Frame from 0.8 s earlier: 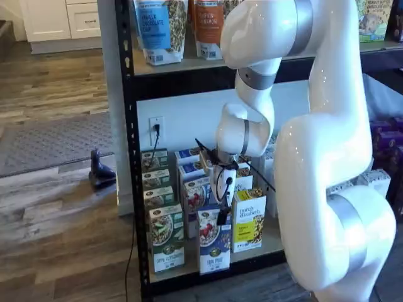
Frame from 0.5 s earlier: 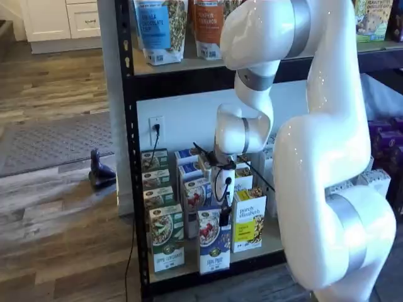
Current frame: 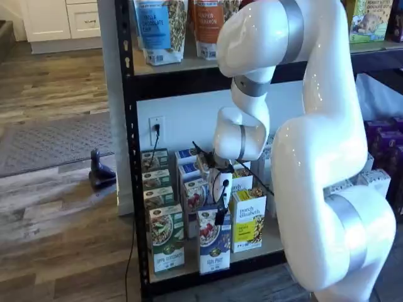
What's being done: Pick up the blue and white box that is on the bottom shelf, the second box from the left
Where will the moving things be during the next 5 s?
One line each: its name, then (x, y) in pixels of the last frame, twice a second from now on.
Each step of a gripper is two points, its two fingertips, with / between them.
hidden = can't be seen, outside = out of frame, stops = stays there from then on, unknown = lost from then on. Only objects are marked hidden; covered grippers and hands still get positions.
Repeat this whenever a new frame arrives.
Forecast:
robot gripper: (219, 225)/(217, 213) (215, 224)/(213, 211) (215, 223)/(213, 211) (216, 224)/(213, 213) (216, 227)/(213, 216) (215, 231)/(213, 220) (215, 233)/(213, 222) (215, 235)/(213, 224) (215, 237)/(213, 226) stops

